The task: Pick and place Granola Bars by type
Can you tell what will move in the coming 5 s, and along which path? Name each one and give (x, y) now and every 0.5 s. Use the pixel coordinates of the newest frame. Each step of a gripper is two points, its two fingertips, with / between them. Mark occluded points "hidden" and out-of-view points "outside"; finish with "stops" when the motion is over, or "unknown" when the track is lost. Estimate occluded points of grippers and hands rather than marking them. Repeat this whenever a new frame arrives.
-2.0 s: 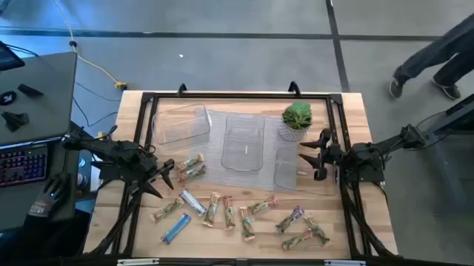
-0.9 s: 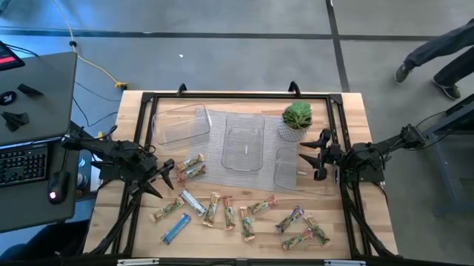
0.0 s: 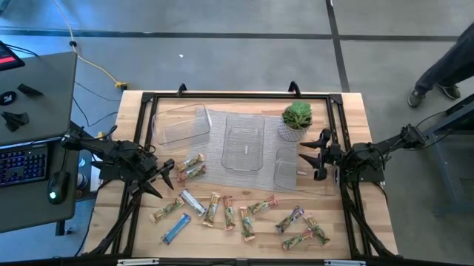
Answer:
robot's left gripper: (173, 191)/(162, 199) (173, 191)/(162, 199) (175, 187)/(166, 195) (180, 176)/(172, 185) (184, 171)/(178, 180) (185, 171)/(180, 179) (186, 165)/(183, 174) (186, 169)/(182, 178) (187, 163)/(184, 171) (190, 163)/(187, 171) (191, 167)/(188, 175)

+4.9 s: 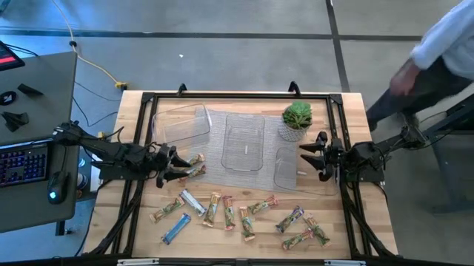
purple and green granola bar: (290, 219) (290, 219) (290, 219) (290, 219) (290, 218) (290, 218) (280, 210) (265, 186) (251, 159) (245, 148) (245, 148)
robot's left gripper: (191, 167)/(189, 175) (190, 161)/(187, 171) (200, 168)/(197, 178) (207, 174)/(204, 184) (207, 174)/(204, 184) (207, 174)/(204, 184) (207, 174)/(204, 184) (207, 172)/(205, 182) (208, 171)/(205, 181) (208, 164)/(208, 173) (207, 158)/(209, 168)
robot's right gripper: (300, 155)/(300, 147) (305, 159)/(303, 149) (297, 210)/(291, 201) (295, 228)/(289, 220) (296, 216)/(292, 208) (298, 216)/(295, 211) (291, 209)/(290, 207) (256, 159)/(256, 157) (249, 149)/(249, 145) (242, 143)/(242, 139) (248, 148)/(248, 143)

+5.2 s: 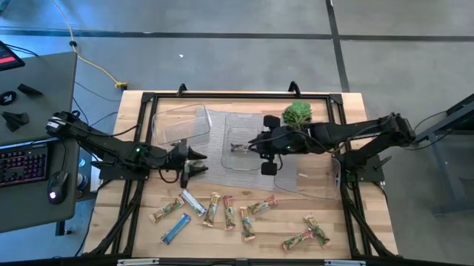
red and green granola bar: (192, 173) (192, 173) (192, 173) (192, 173) hidden hidden hidden (214, 175) (227, 177) (228, 179) (230, 180)
robot's left gripper: (207, 158)/(208, 168) (197, 168)/(197, 176) (195, 169)/(198, 175) (192, 165)/(194, 172) (195, 167)/(197, 177) (192, 169)/(195, 179) (200, 175)/(200, 178) (212, 174)/(212, 178) (218, 177)/(218, 181) (224, 181)/(224, 186) (225, 186)/(225, 190)
robot's right gripper: (248, 148)/(248, 144) (248, 148)/(248, 143) (249, 149)/(250, 144) (250, 149)/(250, 144) (250, 149)/(250, 144) (250, 149)/(250, 144) (249, 149)/(249, 144) (239, 174)/(237, 170) (231, 183)/(228, 178) (229, 188)/(225, 183) (228, 189)/(226, 187)

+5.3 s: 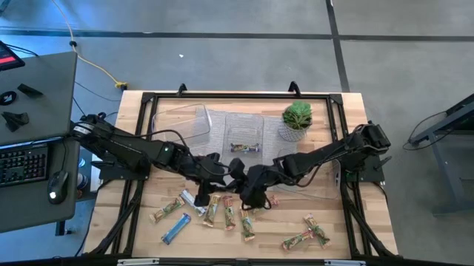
red and green granola bar: (231, 181) (240, 184) (268, 180) hidden hidden hidden hidden hidden (307, 177) stops
robot's left gripper: (226, 185)/(225, 191) (227, 179)/(225, 191) (224, 178)/(222, 191) (216, 174)/(215, 186) (215, 174)/(215, 186) (191, 172)/(194, 183) (173, 153)/(177, 162) (182, 158)/(186, 166) (183, 159)/(187, 168) (183, 161)/(188, 169) (190, 165)/(192, 168)
robot's right gripper: (229, 192)/(227, 189) (236, 190)/(235, 189) (270, 180)/(269, 178) (299, 176)/(301, 172) (300, 174)/(301, 170) (271, 175)/(272, 167) (246, 174)/(248, 165) (245, 174)/(245, 165) (241, 181)/(241, 172) stops

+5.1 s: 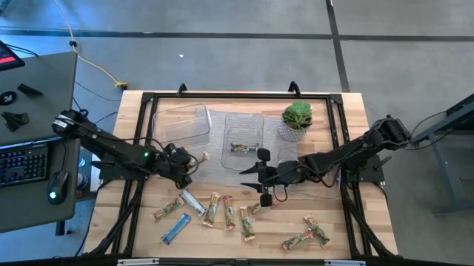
yellow and green granola bar: (195, 162) (183, 128) hidden (170, 134) stops
robot's left gripper: (191, 163)/(192, 166) (178, 128)/(180, 131) (171, 129)/(174, 131) (178, 124)/(180, 126) (175, 154)/(176, 157) (176, 191)/(176, 194) (172, 189)/(173, 192) (174, 196)/(175, 202) (172, 197)/(174, 208) stops

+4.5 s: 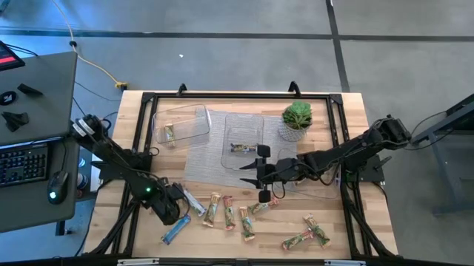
yellow and green granola bar: (167, 208) (166, 206) hidden hidden hidden (188, 124) (190, 129) (193, 132) stops
robot's left gripper: (172, 199)/(175, 209) (172, 200)/(174, 206) (178, 192)/(180, 198) (190, 155)/(192, 161) (183, 115)/(187, 120) (191, 115)/(195, 120) (194, 124)/(197, 128) (196, 125)/(199, 130) (190, 121)/(194, 128) (194, 137)/(194, 143) (179, 172)/(178, 180)

